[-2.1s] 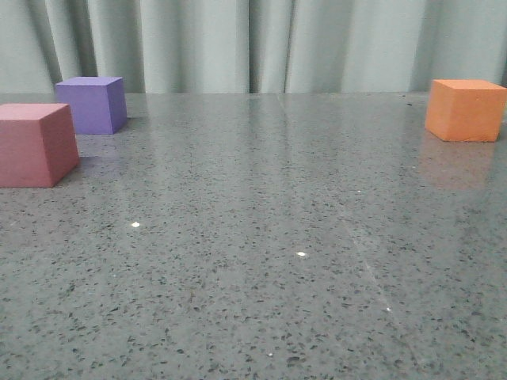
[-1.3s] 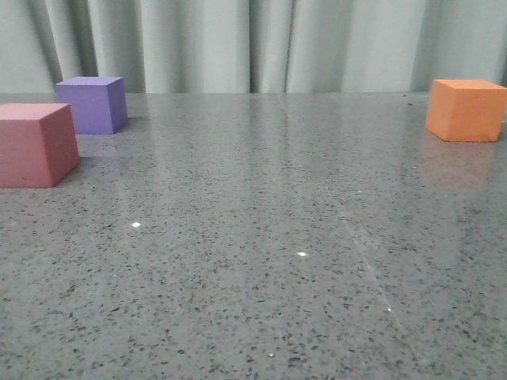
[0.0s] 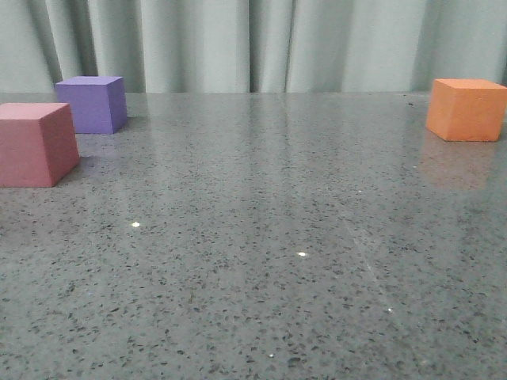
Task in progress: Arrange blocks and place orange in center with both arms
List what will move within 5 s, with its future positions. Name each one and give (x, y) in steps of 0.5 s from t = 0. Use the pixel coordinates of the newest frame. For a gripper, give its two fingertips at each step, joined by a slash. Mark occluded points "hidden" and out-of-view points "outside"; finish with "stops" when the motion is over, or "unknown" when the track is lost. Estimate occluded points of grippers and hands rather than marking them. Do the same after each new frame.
orange cube: (467, 110) (467, 110) (467, 110) (467, 110) (467, 110) (467, 110) (467, 110) (458, 104) (424, 77) (390, 50) (290, 77)
robot's right gripper: outside outside outside outside (459, 27)/outside (446, 71)/(502, 75) (437, 101)/(490, 105) (439, 102)/(483, 105) (437, 101)/(480, 104) (388, 43)/(430, 47) (269, 68)/(313, 71)

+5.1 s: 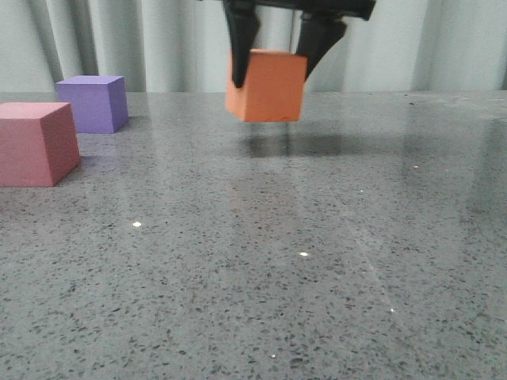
orange cube: (266, 85) (257, 112) (259, 117) (261, 121) stops
robot's left gripper: outside outside outside outside outside outside outside outside (248, 17)/(269, 13) (258, 56)/(281, 56) (254, 77)/(279, 78)
robot's right gripper: (247, 76)/(293, 80) (233, 103)/(279, 107) (232, 92)/(287, 98) (241, 42)/(303, 48) (301, 53)/(372, 60) (383, 19)/(458, 36) outside outside stops

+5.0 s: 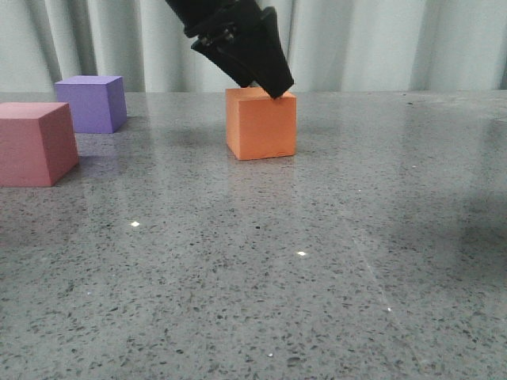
orange cube: (261, 123) (261, 122) (263, 102) (266, 73) hidden hidden (42, 17) (50, 53) (59, 80) (65, 104) (66, 115)
robot's left gripper: (254, 77)/(279, 78) (252, 119)/(274, 126) (254, 121)/(269, 125) (234, 35)/(256, 32) outside outside (26, 36)/(70, 34) (38, 66)/(81, 63) (47, 87)/(88, 85) (53, 118)/(94, 116) (56, 122)/(99, 119)

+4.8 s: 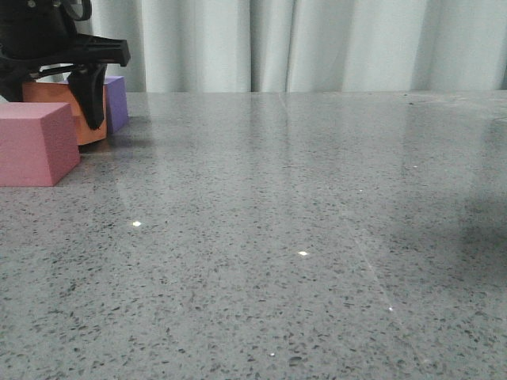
robot's left gripper: (53, 122)/(94, 120) (56, 121)/(104, 117) (41, 60)/(92, 54) outside outside outside outside outside outside outside outside

